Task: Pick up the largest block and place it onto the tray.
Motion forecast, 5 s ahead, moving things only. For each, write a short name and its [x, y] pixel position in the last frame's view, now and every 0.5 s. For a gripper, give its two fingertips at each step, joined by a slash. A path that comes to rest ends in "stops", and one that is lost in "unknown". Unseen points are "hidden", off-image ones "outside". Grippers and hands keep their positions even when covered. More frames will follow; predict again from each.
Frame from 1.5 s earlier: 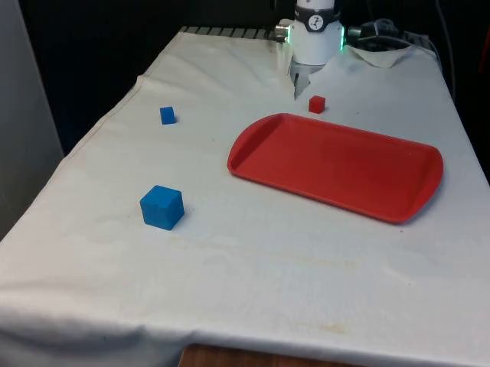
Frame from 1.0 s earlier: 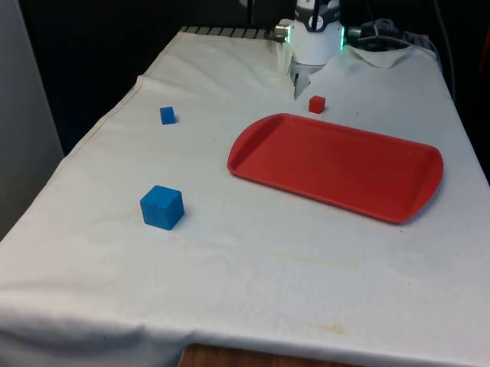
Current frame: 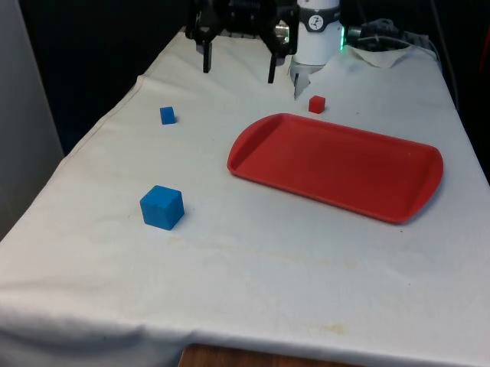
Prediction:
black two-finger gripper: [206, 72]/[270, 83] [190, 88]/[253, 99] [175, 104]/[236, 116] [157, 123]/[217, 136] [146, 141]/[204, 154] [136, 161]/[192, 172] [133, 173]/[188, 184] [132, 185]/[186, 196] [136, 196]/[184, 207] [142, 203]/[179, 213] [143, 205]/[178, 214]

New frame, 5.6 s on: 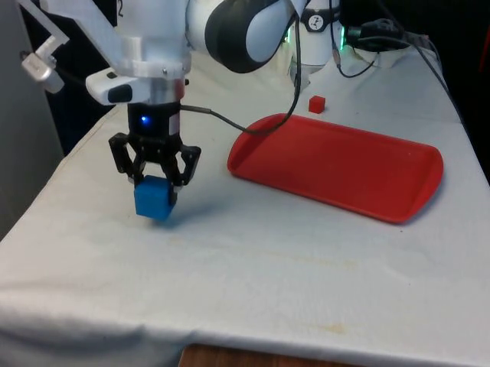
large blue block: [155, 198] [147, 178] [152, 162] [161, 148] [169, 134] [183, 132] [197, 131] [199, 115] [203, 107] [213, 103] [224, 100]
black two-finger gripper: [138, 195]/[172, 204] [130, 175]/[166, 185] [135, 160]/[171, 169] [143, 145]/[180, 155] [152, 131]/[188, 140] [165, 128]/[202, 138] [179, 125]/[215, 135] [181, 109]/[218, 119] [185, 103]/[222, 113] [195, 100]/[232, 109] [206, 98]/[244, 105]

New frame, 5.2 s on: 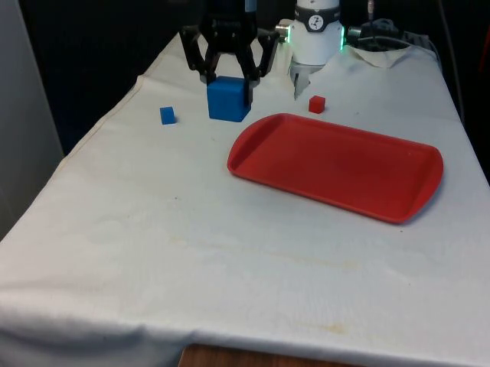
large blue block: [229, 99] [232, 100] [235, 102] [237, 104] [250, 117] [263, 130] [275, 142] [291, 145] [312, 148] [330, 150] [329, 150]
black two-finger gripper: [211, 97]/[249, 104] [213, 99]/[251, 106] [216, 101]/[254, 108] [219, 102]/[256, 109] [232, 116]/[269, 122] [245, 130]/[281, 136] [257, 142]/[293, 147] [274, 146]/[309, 150] [295, 151]/[331, 154] [312, 153]/[348, 154] [312, 153]/[348, 154]

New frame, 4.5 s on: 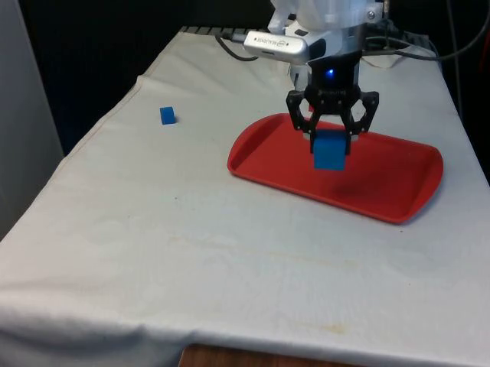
large blue block: [330, 150] [329, 150] [329, 148] [328, 145] [322, 145] [312, 146] [311, 150] stops
black two-finger gripper: [312, 153]/[348, 154] [312, 153]/[348, 154] [312, 151]/[346, 153] [311, 148]/[345, 150] [305, 147]/[338, 149] [296, 147]/[328, 150] [295, 152]/[326, 154] [295, 154]/[330, 157] [291, 151]/[336, 154] [292, 142]/[342, 145] [297, 131]/[350, 131]

